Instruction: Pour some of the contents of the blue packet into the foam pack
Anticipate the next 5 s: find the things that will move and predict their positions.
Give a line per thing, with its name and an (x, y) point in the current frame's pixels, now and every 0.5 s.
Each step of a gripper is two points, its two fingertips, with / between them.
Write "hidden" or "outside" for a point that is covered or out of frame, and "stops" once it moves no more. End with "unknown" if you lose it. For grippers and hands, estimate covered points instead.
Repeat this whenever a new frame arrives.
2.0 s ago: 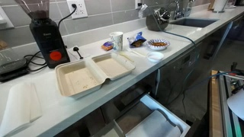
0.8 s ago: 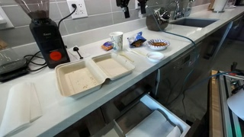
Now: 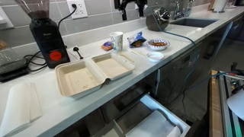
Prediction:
gripper: (141, 17)/(126, 20) (151, 13)/(136, 19) (154, 13)/(139, 17) (150, 18)/(137, 20) (149, 24)/(137, 26) (149, 23)/(136, 26) (147, 25)/(135, 27) (144, 29)/(133, 31) (142, 32)/(132, 35) (140, 35)/(132, 37) (140, 36)/(132, 38)

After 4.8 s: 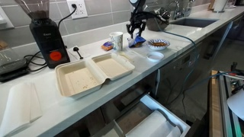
blue cookie packet: (136, 41) (136, 41) (136, 41) (135, 42) (135, 41) (136, 38) (137, 34) (135, 30) (129, 27) (121, 26) (112, 28)
chocolate chip cookies: (137, 45) (137, 44) (137, 45) (137, 45) (137, 45) (139, 41) (141, 38) (140, 35) hidden hidden hidden
gripper: (139, 36)/(132, 38) (142, 36)/(131, 39) (139, 39)/(134, 40) (137, 40)/(137, 40) (137, 38)/(137, 38) (139, 33)/(139, 33) (140, 30)/(140, 30) (139, 26)/(139, 26) (133, 22)/(133, 22) (124, 22)/(124, 22) (114, 23)/(114, 23)

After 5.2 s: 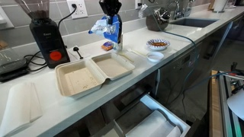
blue cookie packet: (108, 29) (107, 28) (103, 28) (91, 27) (82, 30) (74, 33) (70, 32) (62, 29) (57, 29) (56, 29) (51, 29)
chocolate chip cookies: hidden hidden hidden hidden hidden hidden hidden (74, 42) (73, 43) (71, 44) (69, 44)
gripper: (111, 24)/(111, 24) (110, 25)/(110, 25) (107, 24)/(107, 24) (96, 22)/(95, 22) (86, 25)/(86, 25) (79, 27)/(78, 27) (74, 25)/(74, 25) (68, 22)/(68, 22) (63, 22)/(63, 22) (61, 23)/(61, 23) (58, 22)/(58, 22)

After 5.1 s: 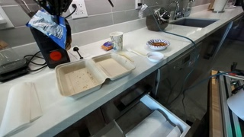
blue cookie packet: (51, 29) (53, 34) (54, 35) (52, 33) (53, 33) (59, 34) (70, 37) (82, 38) (94, 34) (104, 30) (119, 25)
chocolate chip cookies: (68, 45) (70, 50) (72, 51) (80, 65) (85, 78) stops
gripper: (58, 22)/(57, 22) (58, 27)/(58, 27) (61, 29)/(61, 29) (60, 26)/(59, 26) (61, 26)/(60, 26) (63, 27)/(62, 27) (69, 31)/(69, 31) (86, 32)/(86, 32) (100, 27)/(100, 27) (102, 26)/(102, 26) (124, 18)/(124, 18)

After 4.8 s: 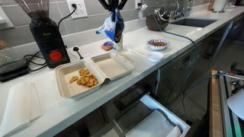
blue cookie packet: (112, 27) (130, 21) (138, 19) (146, 17) (145, 19) (140, 27) (137, 33) (134, 39) (136, 41) stops
gripper: (115, 22)/(115, 22) (135, 13)/(134, 13) (142, 13)/(142, 13) (151, 12)/(151, 12) (149, 15)/(149, 15) (143, 22)/(143, 22) (139, 29)/(139, 29) (137, 35)/(137, 35) (139, 35)/(134, 35) (141, 25)/(129, 26) (144, 14)/(131, 14)

